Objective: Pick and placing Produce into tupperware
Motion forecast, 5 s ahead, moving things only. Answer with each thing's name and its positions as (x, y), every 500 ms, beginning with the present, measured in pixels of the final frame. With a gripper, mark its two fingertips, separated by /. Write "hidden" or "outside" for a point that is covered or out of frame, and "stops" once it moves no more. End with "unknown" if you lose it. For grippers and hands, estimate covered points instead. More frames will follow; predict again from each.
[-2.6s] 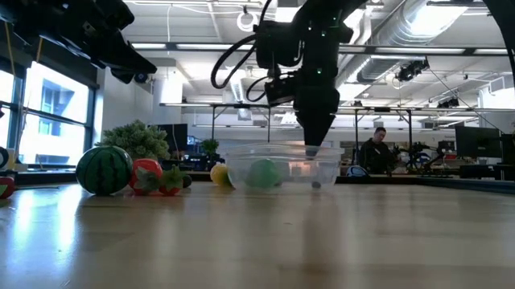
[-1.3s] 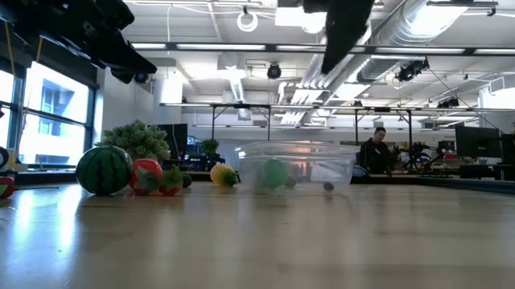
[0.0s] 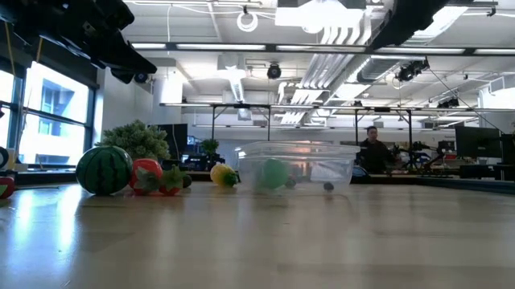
robot's left gripper: (156, 70)/(156, 70) (156, 70)/(156, 70) (156, 70)/(156, 70) (156, 70)/(156, 70) (156, 69)/(156, 69) (160, 62)/(160, 62) (185, 41)/(185, 41) (219, 73)/(219, 73) (205, 133)/(205, 133) (232, 139)/(232, 139) (239, 138)/(237, 138)
robot's right gripper: (371, 48)/(371, 48) (365, 67)/(365, 68) (373, 47)/(373, 47) stops

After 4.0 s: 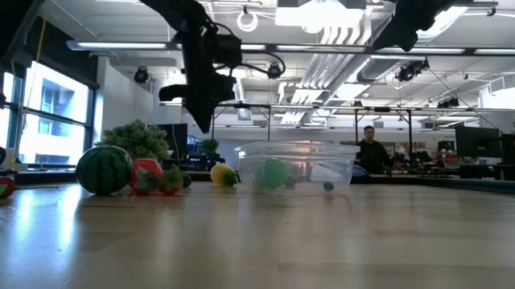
yellow toy pineapple: (224, 175) (224, 175) (224, 175) (224, 175) (225, 175) (230, 175) (236, 176) stops
robot's left gripper: (205, 133)/(205, 133) (232, 139)/(232, 139) (239, 138)/(237, 138) (227, 148)/(214, 150) (226, 161)/(213, 164) (237, 160)/(225, 165) (241, 161)/(226, 165) (246, 162)/(231, 166) (248, 162)/(233, 166) stops

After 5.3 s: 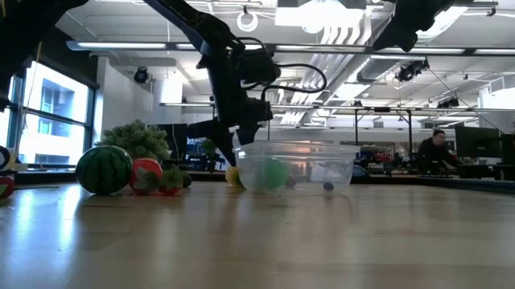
yellow toy pineapple: (237, 176) (237, 176) (237, 176) (237, 176) (237, 176) (237, 176) (237, 176) (237, 175) (239, 160) (249, 121) (264, 87)
robot's left gripper: (248, 160)/(234, 165) (250, 160)/(231, 167) (245, 163)/(227, 170) (246, 168)/(227, 174) (244, 173)/(226, 179) (243, 174)/(227, 179) (242, 174)/(226, 179) (240, 174)/(226, 178) (238, 158)/(230, 161) (237, 124)/(233, 124) (266, 91)/(262, 83)

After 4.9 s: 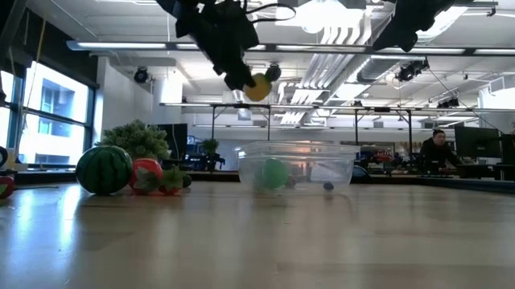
yellow toy pineapple: (259, 86) (283, 92) (291, 127) (284, 152) (274, 164) (269, 169) (264, 174) stops
robot's left gripper: (259, 93)/(255, 84) (281, 101)/(277, 97) (288, 133)/(285, 130) (282, 155)/(277, 152) (276, 162)/(271, 160) (275, 162)/(270, 161) (275, 162)/(270, 162) (267, 130)/(262, 128) (217, 130)/(215, 121) (179, 163)/(177, 161) (171, 173)/(169, 174)

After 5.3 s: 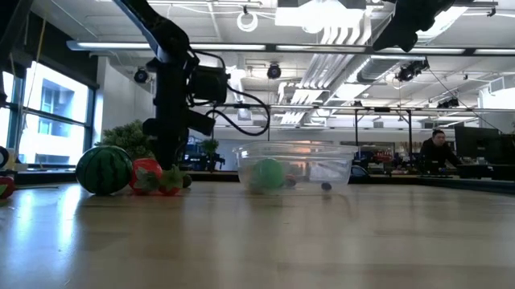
small pink fruit: hidden hidden hidden hidden hidden hidden (191, 145) (245, 89) (273, 114) (282, 143) (278, 167)
robot's left gripper: (169, 178)/(167, 179) (171, 178)/(169, 180) (171, 178)/(169, 180) (168, 181)/(166, 183) (170, 181)/(168, 182) (170, 181)/(169, 182) (189, 148)/(189, 147) (254, 77)/(253, 71) (283, 111)/(281, 106) (286, 152)/(283, 151) (286, 165)/(283, 165)

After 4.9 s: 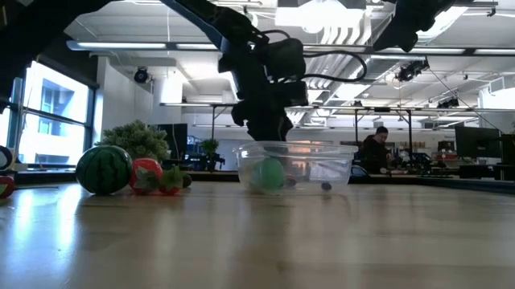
small pink fruit: (278, 167) (278, 168) (316, 178) (311, 179) (306, 180) stops
robot's left gripper: (286, 165)/(283, 165) (286, 166)/(282, 166) (286, 163)/(282, 163) (259, 115)/(255, 110) (217, 135)/(215, 130) (192, 167)/(193, 167) (187, 168)/(182, 167) (188, 168)/(178, 168) (187, 180)/(176, 180) (189, 182)/(178, 183) (190, 185)/(179, 186)

